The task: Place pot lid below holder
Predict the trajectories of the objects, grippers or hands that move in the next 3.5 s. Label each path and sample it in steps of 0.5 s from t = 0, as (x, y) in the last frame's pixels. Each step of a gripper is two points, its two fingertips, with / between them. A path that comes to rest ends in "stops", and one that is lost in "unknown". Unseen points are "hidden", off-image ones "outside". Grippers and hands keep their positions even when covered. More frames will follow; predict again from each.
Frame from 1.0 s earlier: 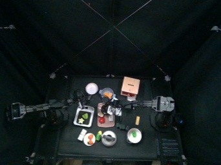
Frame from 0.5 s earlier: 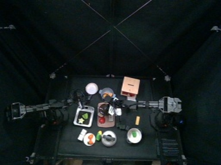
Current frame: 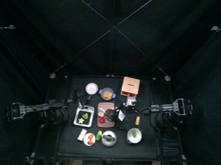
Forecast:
dark glass pot lid: (111, 115) (117, 116) (120, 113) (124, 112) (128, 110) (129, 113) (130, 115) (132, 117)
robot's right gripper: (111, 116)/(113, 112) (118, 116)/(119, 113) (121, 111)/(123, 107) (124, 106)/(126, 103) (128, 110)/(131, 107) (129, 122)/(131, 118) (130, 121)/(133, 117) (130, 118)/(133, 114)

